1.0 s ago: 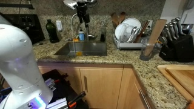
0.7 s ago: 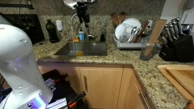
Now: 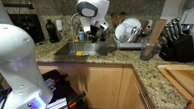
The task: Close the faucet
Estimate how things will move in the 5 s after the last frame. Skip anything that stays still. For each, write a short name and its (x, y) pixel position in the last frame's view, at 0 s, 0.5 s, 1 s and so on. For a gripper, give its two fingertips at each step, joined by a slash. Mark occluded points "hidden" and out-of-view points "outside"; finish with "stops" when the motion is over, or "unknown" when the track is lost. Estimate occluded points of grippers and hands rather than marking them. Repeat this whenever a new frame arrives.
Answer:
gripper: (93, 43)/(90, 35) (94, 42)/(89, 37) (93, 41)/(86, 39) (93, 42)/(86, 44) (94, 44)/(86, 49) (94, 38)/(87, 45) (91, 34)/(87, 42) (99, 36)/(96, 45) (97, 33)/(95, 41) (101, 29)/(100, 37) (97, 32)/(95, 39)

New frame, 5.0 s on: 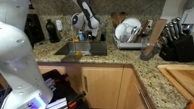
gripper: (97, 32)/(95, 39) (98, 32)/(97, 39) (96, 29)/(95, 36) (96, 26)/(94, 33) (96, 30)/(94, 36) (98, 27)/(97, 34) (99, 28)/(97, 34) (95, 27)/(95, 34) (95, 25)/(94, 31) (94, 21)/(91, 27) (93, 21)/(90, 27)

